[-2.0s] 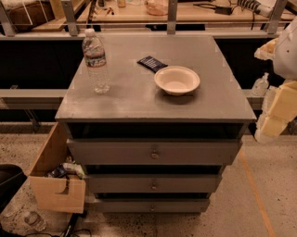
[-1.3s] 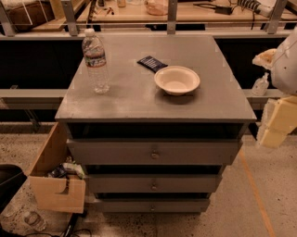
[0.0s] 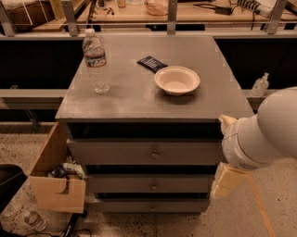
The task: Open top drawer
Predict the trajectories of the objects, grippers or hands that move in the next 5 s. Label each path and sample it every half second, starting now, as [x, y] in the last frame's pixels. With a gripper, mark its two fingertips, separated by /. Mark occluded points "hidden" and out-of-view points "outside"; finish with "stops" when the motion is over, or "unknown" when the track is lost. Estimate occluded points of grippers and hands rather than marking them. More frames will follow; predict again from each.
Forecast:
robot gripper with yellow fingers: [220, 118]/[214, 196] [218, 121]/[209, 197] [215, 125]/[208, 198] [211, 130]/[208, 199] [207, 135]/[208, 200] [203, 136]/[206, 198] [198, 137]/[203, 196] [194, 135]/[201, 189] [193, 137]/[197, 179] [192, 140]/[194, 169] [192, 143]/[194, 166]

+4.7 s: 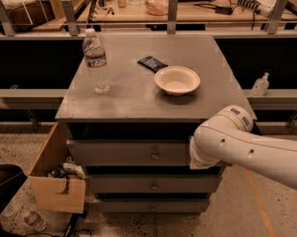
gray drawer with knob: [155, 149] [155, 151] [155, 153] [155, 154] [155, 155] stops
robot gripper with yellow fingers: [192, 140]/[193, 166] [193, 145]/[194, 166] [194, 149]/[195, 166] [196, 152]/[197, 166] [200, 153]/[200, 166] [203, 155]/[204, 166] [213, 145]/[214, 154] [223, 133]/[224, 141] [229, 131]/[229, 138] [227, 138]/[228, 145] [223, 143]/[223, 149]

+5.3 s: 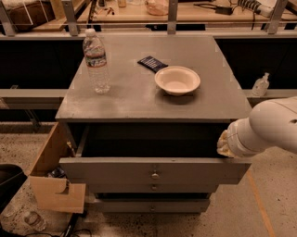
gray drawer with knob: [155, 156] [155, 156] [155, 156] [155, 156] [155, 156] [155, 157] [155, 160] [155, 166] [155, 172] [155, 177] [155, 182]
robot gripper with yellow fingers: [219, 145]/[220, 151] [213, 146]/[214, 152] [210, 147]/[211, 152] [208, 147]/[209, 153] [206, 147]/[207, 153] [205, 150]/[206, 155] [205, 153]/[206, 159] [206, 162]/[207, 169] [206, 171]/[208, 179] [206, 180]/[209, 189] [205, 188]/[208, 198]

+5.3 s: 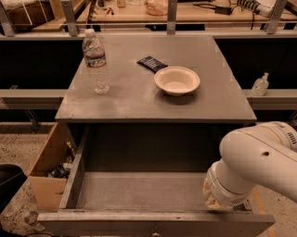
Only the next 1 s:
robot gripper with yellow fingers: [205, 193]/[208, 204] [204, 191]/[208, 205] [200, 183]/[210, 210]

